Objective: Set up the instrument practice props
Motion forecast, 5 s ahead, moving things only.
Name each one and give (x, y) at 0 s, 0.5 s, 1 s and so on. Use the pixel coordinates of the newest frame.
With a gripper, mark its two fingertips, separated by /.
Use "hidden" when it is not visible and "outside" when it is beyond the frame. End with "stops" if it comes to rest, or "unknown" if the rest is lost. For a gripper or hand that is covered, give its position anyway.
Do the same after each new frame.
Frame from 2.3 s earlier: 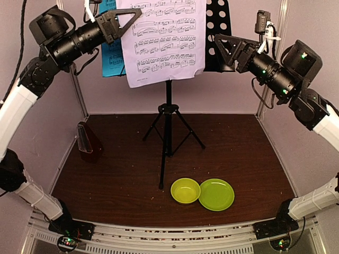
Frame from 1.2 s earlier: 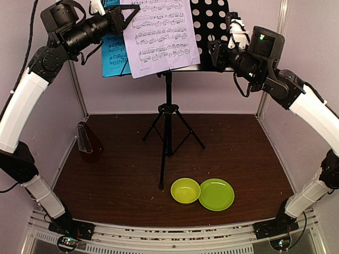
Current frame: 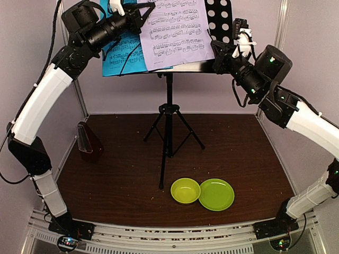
pink sheet music: (174, 22) (187, 23) (195, 22) (199, 24) stops
robot's left gripper: (153, 5)/(153, 5) (168, 8)/(168, 8) (175, 7)/(175, 7) (178, 9)/(178, 9) (174, 6)/(182, 12) outside/(179, 12) outside/(152, 3) (106, 25)/(125, 36) (92, 72)/(112, 81) (72, 107)/(91, 105) (72, 125)/(89, 122)
robot's right gripper: (211, 43)/(212, 43) (208, 42)/(209, 42) (207, 42)/(207, 42) (206, 42)/(207, 42) (205, 42)/(207, 42) (203, 42)/(209, 41) (204, 38)/(223, 35) (218, 43)/(236, 40) (222, 91)/(239, 85) (208, 120)/(226, 114) (199, 128)/(216, 121)

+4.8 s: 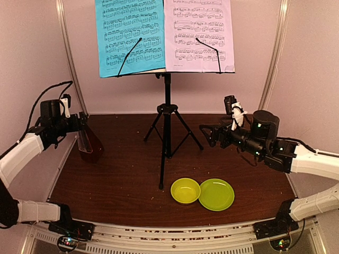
red-brown metronome: (89, 143) (89, 143) (94, 145) (114, 159) (127, 171) (139, 172) (145, 169) stops
robot's left gripper: (69, 120)/(87, 118) (78, 130)/(93, 129) (86, 130)/(95, 130) (104, 140)/(114, 142) (117, 152)/(125, 156) (132, 151)/(141, 155) (138, 149)/(148, 152) (123, 140)/(141, 145) (108, 140)/(125, 142) stops
robot's right gripper: (200, 126)/(218, 120) (196, 128)/(213, 121) (195, 127)/(212, 120) (193, 129)/(210, 122) (187, 131)/(202, 124) (183, 127)/(198, 121) (179, 128)/(195, 122) (159, 136)/(176, 127) (136, 149)/(152, 139) (132, 164)/(146, 153) (133, 164)/(145, 153)

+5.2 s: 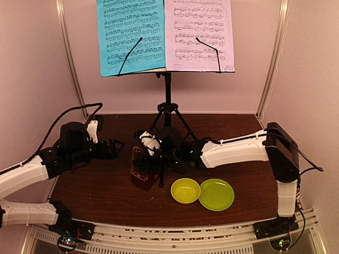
red-brown metronome: (144, 169) (143, 174) (150, 175) (163, 174) (176, 173) (181, 172) (179, 173) (180, 172) (155, 172) (131, 173) (131, 176)
robot's left gripper: (106, 142)/(123, 144) (106, 143)/(122, 146) (118, 144)/(127, 152) (136, 164)/(136, 178) (146, 167)/(143, 190) (159, 170)/(155, 194) (161, 173)/(158, 192) (161, 172)/(158, 190) (122, 135)/(131, 154) (96, 139)/(114, 145) (92, 141)/(110, 143)
robot's right gripper: (134, 162)/(144, 152) (136, 169)/(143, 158) (149, 160)/(151, 147) (177, 161)/(172, 145) (187, 165)/(180, 146) (185, 170)/(176, 150) (183, 171)/(175, 150) (183, 169)/(174, 149) (154, 167)/(154, 149) (118, 167)/(126, 153) (118, 169)/(128, 157)

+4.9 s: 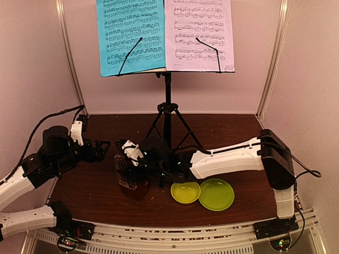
red-brown metronome: (131, 177) (131, 175) (133, 176) (134, 177) (135, 177) (135, 176) (116, 153) (110, 146) (108, 144) (106, 142) (105, 141)
robot's left gripper: (92, 140)/(110, 143) (99, 141)/(116, 146) (109, 152)/(125, 161) (119, 155)/(136, 164) (124, 166)/(140, 174) (126, 165)/(139, 171) (113, 143)/(128, 153) (111, 137)/(127, 148) (108, 132)/(124, 142) stops
robot's right gripper: (118, 170)/(128, 159) (117, 165)/(128, 154) (117, 168)/(132, 152) (135, 172)/(149, 155) (151, 172)/(166, 156) (151, 170)/(167, 155) (153, 166)/(164, 156) (137, 161)/(144, 154) (128, 166)/(133, 160) (125, 162)/(129, 157) (122, 162)/(127, 157)

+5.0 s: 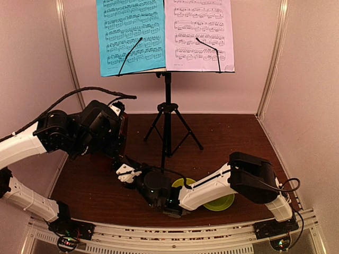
red-brown metronome: (105, 141) (106, 140) (106, 140) (107, 140) (108, 140) (110, 140) (112, 141) (116, 143) (120, 143) (123, 142) (123, 139)
robot's left gripper: (106, 130)/(123, 140) (107, 129)/(124, 138) (107, 129)/(124, 139) (108, 129)/(124, 139) (109, 129)/(125, 139) (110, 128)/(126, 138) (110, 128)/(126, 138) (112, 132)/(126, 145) (114, 127)/(124, 149) (116, 129)/(124, 154) (115, 126)/(124, 152)
robot's right gripper: (122, 162)/(126, 157) (125, 157)/(126, 157) (125, 158)/(125, 157) (125, 157)/(125, 157) (125, 159)/(128, 156) (128, 158)/(129, 157) (125, 166)/(134, 157) (129, 163)/(137, 154) (129, 167)/(136, 159) (132, 164)/(137, 156) (133, 162)/(137, 155)

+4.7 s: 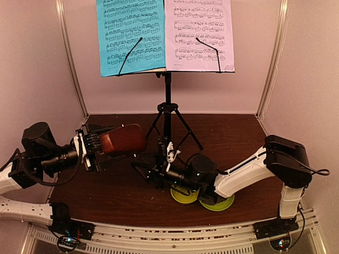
red-brown metronome: (123, 141) (122, 139) (123, 140) (122, 142) (122, 142) (123, 142) (123, 139) (119, 132) (115, 125) (109, 120) (98, 114)
robot's left gripper: (116, 128)/(124, 154) (116, 125)/(124, 151) (116, 128)/(124, 153) (115, 129)/(123, 155) (115, 129)/(123, 156) (117, 128)/(125, 155) (117, 127)/(125, 155) (112, 120)/(121, 149) (108, 111)/(118, 141) (101, 106)/(113, 137) (86, 99)/(99, 132)
robot's right gripper: (132, 163)/(137, 156) (133, 161)/(137, 155) (134, 161)/(138, 155) (135, 163)/(139, 156) (135, 163)/(139, 156) (133, 163)/(137, 157) (135, 158)/(137, 155) (138, 148)/(138, 148) (135, 137)/(135, 137) (132, 131)/(132, 131) (127, 123)/(127, 123)

